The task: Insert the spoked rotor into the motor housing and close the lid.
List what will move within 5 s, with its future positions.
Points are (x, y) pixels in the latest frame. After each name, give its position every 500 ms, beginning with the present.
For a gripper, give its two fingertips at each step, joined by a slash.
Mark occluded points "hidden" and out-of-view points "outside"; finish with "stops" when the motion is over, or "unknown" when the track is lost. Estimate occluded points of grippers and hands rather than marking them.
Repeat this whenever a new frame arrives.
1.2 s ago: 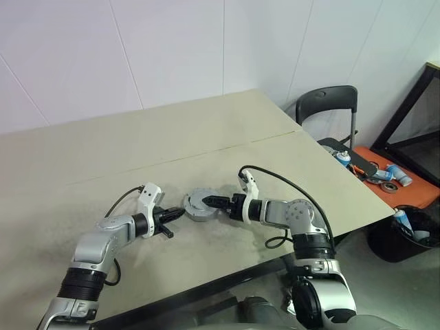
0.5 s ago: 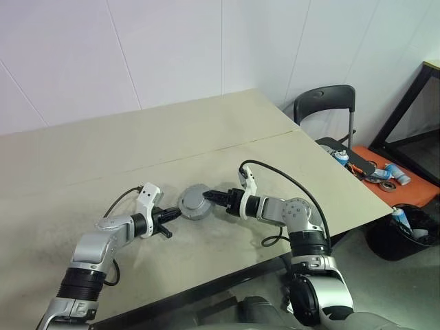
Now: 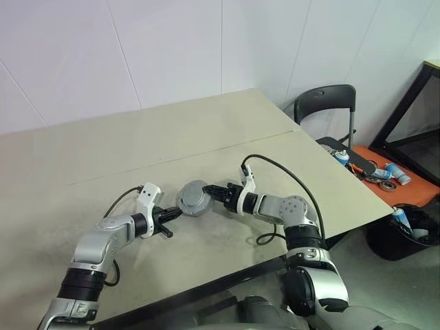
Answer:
round grey motor housing with lid: (195, 198) (195, 198) (195, 178) (195, 158) (188, 151) (184, 152) stops
left gripper: (182, 211)/(180, 209) (182, 211)/(180, 209) (171, 197)/(168, 199) (159, 182)/(155, 189) (166, 160)/(161, 172) (176, 156)/(171, 171) (186, 150)/(180, 166) (190, 141)/(185, 158) (189, 143)/(184, 159) stops
right gripper: (202, 188)/(205, 197) (201, 188)/(205, 197) (204, 169)/(206, 180) (206, 150)/(208, 162) (200, 142)/(202, 154) (196, 142)/(199, 154) (194, 143)/(198, 155) (194, 144)/(197, 156) (195, 144)/(197, 156) (196, 142)/(199, 155) (192, 146)/(199, 159)

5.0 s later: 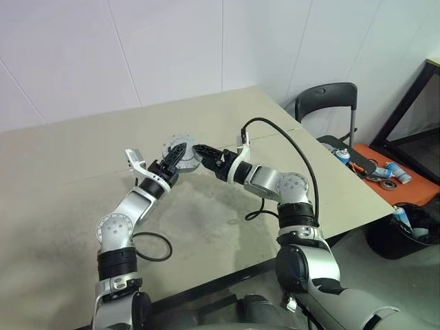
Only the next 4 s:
round grey motor housing with lid: (182, 153) (177, 154) (96, 163) (95, 182) (94, 189) (94, 196) (93, 199) hidden hidden
left gripper: (186, 143)/(182, 157) (181, 144)/(177, 159) (99, 153)/(98, 168) (100, 172)/(98, 186) (65, 176)/(62, 189) (30, 180)/(27, 193) (71, 176)/(63, 180) (160, 186)/(145, 177) (162, 181)/(147, 173)
right gripper: (192, 146)/(199, 159) (192, 144)/(199, 159) (190, 148)/(199, 162) (188, 154)/(198, 167) (188, 154)/(198, 167) (188, 154)/(197, 167) (197, 154)/(205, 164) (210, 156)/(217, 162) (209, 162)/(217, 167)

